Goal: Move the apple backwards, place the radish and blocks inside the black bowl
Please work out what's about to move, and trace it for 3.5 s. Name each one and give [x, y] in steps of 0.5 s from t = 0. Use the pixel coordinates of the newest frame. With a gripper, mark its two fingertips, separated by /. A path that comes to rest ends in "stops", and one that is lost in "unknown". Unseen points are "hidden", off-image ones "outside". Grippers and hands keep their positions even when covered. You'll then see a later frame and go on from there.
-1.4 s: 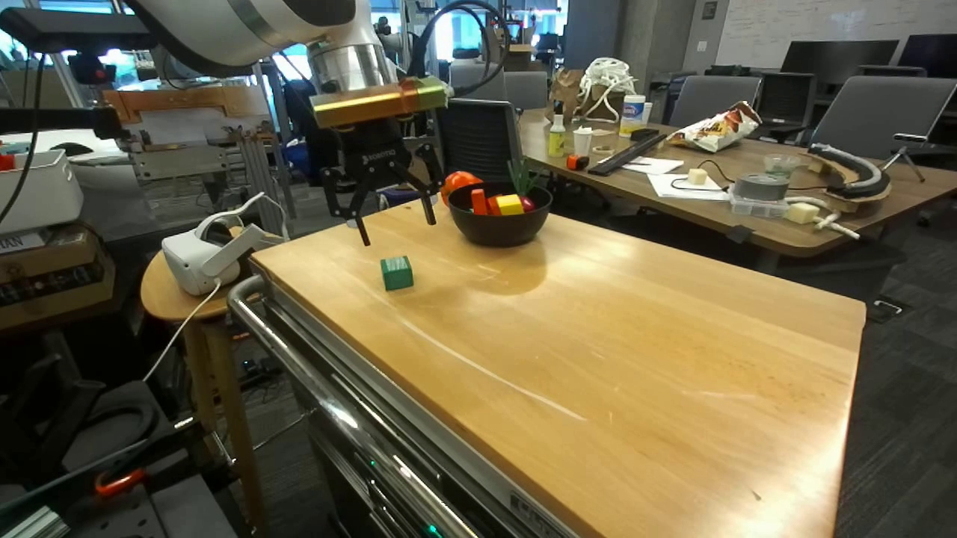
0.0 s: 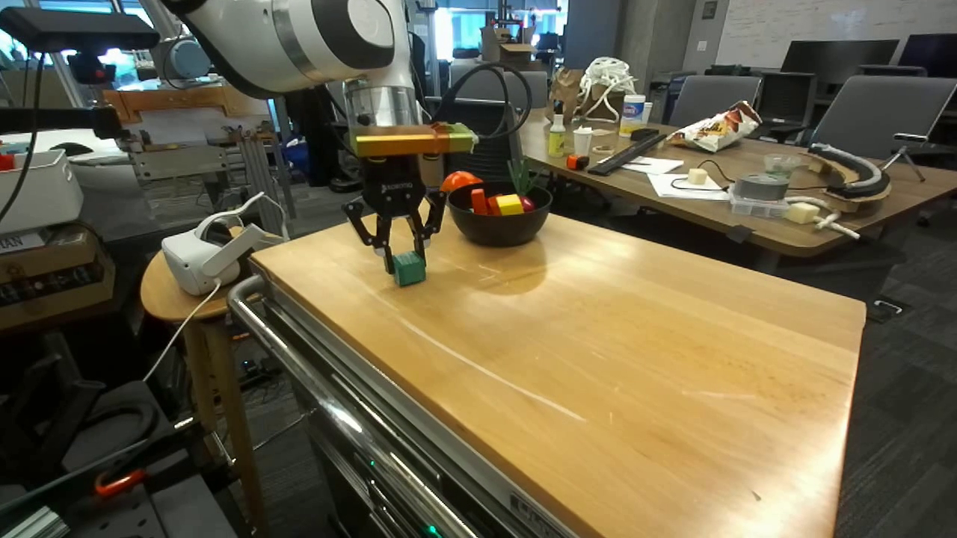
green block: [408, 269] [444, 201] [481, 127] [481, 150] [481, 173] [481, 191] stops
gripper: [420, 267]/[393, 273] [449, 154]/[424, 166] [490, 126]/[469, 136] [498, 163]/[481, 168] [503, 143]/[479, 146] [513, 83]/[492, 81] [512, 97]/[491, 96] [512, 97]/[491, 95]

